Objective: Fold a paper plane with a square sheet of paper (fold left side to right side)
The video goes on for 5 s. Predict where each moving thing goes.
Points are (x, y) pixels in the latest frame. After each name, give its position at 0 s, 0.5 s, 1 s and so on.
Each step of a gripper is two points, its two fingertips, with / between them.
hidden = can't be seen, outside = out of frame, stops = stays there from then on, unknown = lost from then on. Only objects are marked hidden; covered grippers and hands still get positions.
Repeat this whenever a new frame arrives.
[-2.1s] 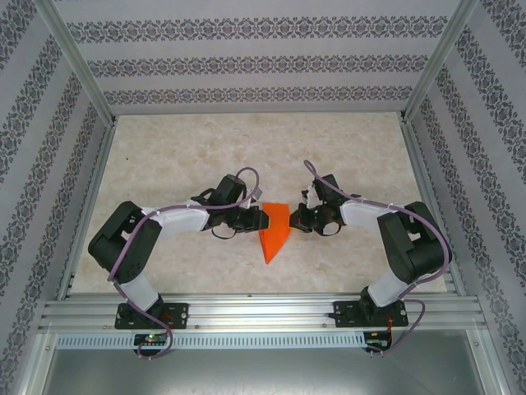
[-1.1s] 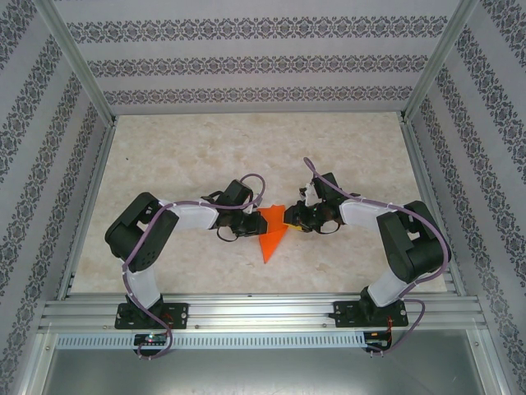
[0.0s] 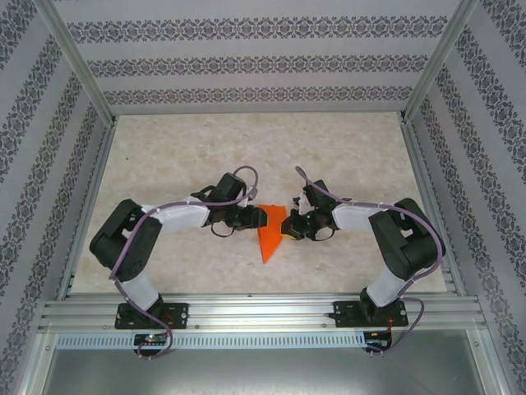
robot's left gripper: (257, 226)/(266, 224) (264, 240)/(271, 239) (266, 244)/(270, 243) (264, 245)/(269, 244) (262, 239)/(268, 238) (262, 241)/(266, 240) stops
robot's right gripper: (280, 234)/(280, 234) (279, 234)/(280, 234) (279, 234)/(280, 234) (279, 232)/(280, 233) (280, 233)/(280, 233) (277, 229)/(281, 231) (292, 227)/(295, 230) (285, 237)/(287, 238) (278, 230)/(282, 233) (271, 227)/(275, 230) (268, 226)/(272, 229)

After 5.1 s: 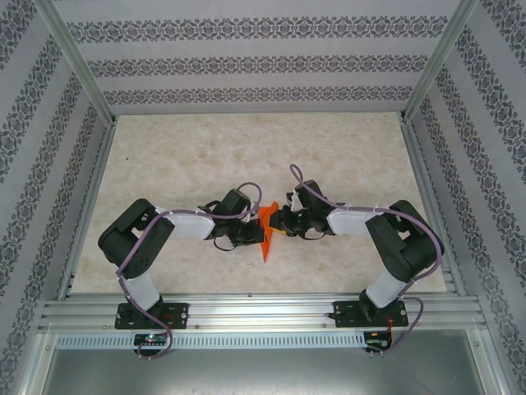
robot's left gripper: (263, 240)/(263, 240) (262, 240)/(262, 240) (260, 240)/(260, 240) (258, 239)/(260, 239) (251, 227)/(255, 226) (253, 223)/(258, 220) (254, 221)/(260, 217) (253, 224)/(260, 219) (255, 224)/(259, 222) (256, 223)/(256, 223) (254, 224)/(254, 224)

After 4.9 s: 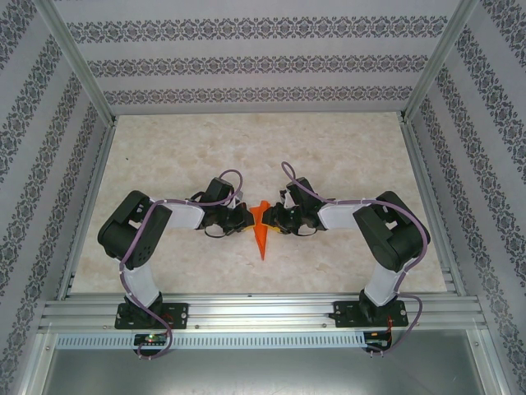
robot's right gripper: (261, 223)/(268, 227) (261, 223)/(268, 227) (261, 223)/(268, 227) (266, 231)/(274, 233) (255, 249)/(263, 248) (260, 254)/(266, 253) (260, 256)/(264, 255) (262, 257)/(263, 256) (261, 260)/(265, 259) (261, 247)/(268, 246) (255, 246)/(263, 245)

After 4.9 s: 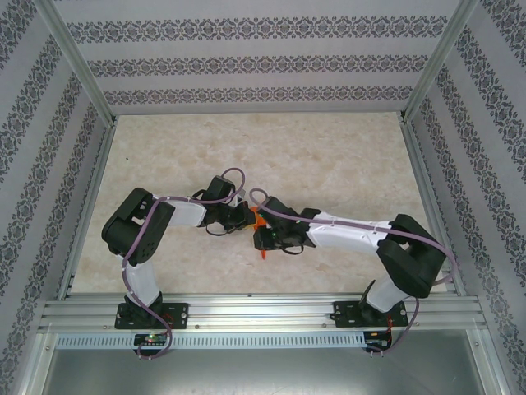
robot's right gripper: (257, 244)/(265, 244) (259, 254)/(267, 251) (262, 256)/(268, 254) (262, 256)/(266, 255) (260, 253)/(265, 252) (262, 254)/(266, 252) (264, 256)/(266, 255) (265, 258)/(267, 257) (265, 261)/(269, 259) (269, 247)/(277, 246) (264, 222)/(268, 223)

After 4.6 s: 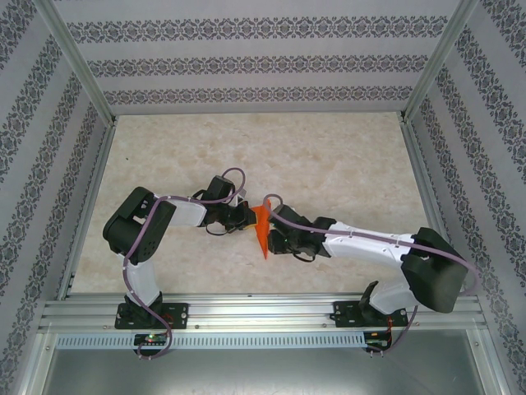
robot's right gripper: (271, 244)/(277, 244) (261, 222)/(265, 223) (260, 222)/(263, 223) (260, 224)/(263, 225) (261, 224)/(264, 226) (261, 225)/(264, 226) (260, 221)/(265, 223) (256, 222)/(260, 224) (253, 223)/(257, 224) (254, 222)/(257, 223) (259, 226)/(262, 227)

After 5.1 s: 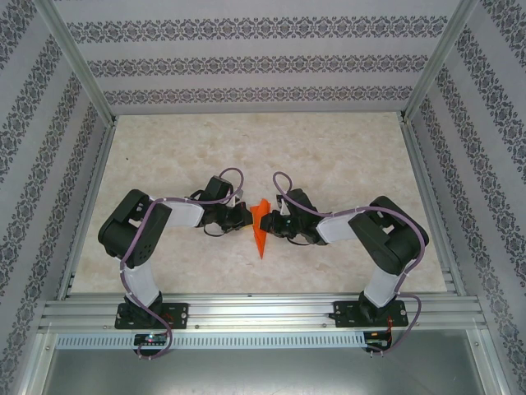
robot's left gripper: (253, 223)/(253, 223) (252, 223)/(253, 223) (244, 223)/(247, 222) (263, 245)/(265, 245) (267, 243)/(268, 243) (264, 250)/(264, 250) (265, 252)/(265, 252) (266, 254)/(266, 254) (264, 266)/(264, 266) (257, 244)/(258, 243) (267, 243)/(267, 242)

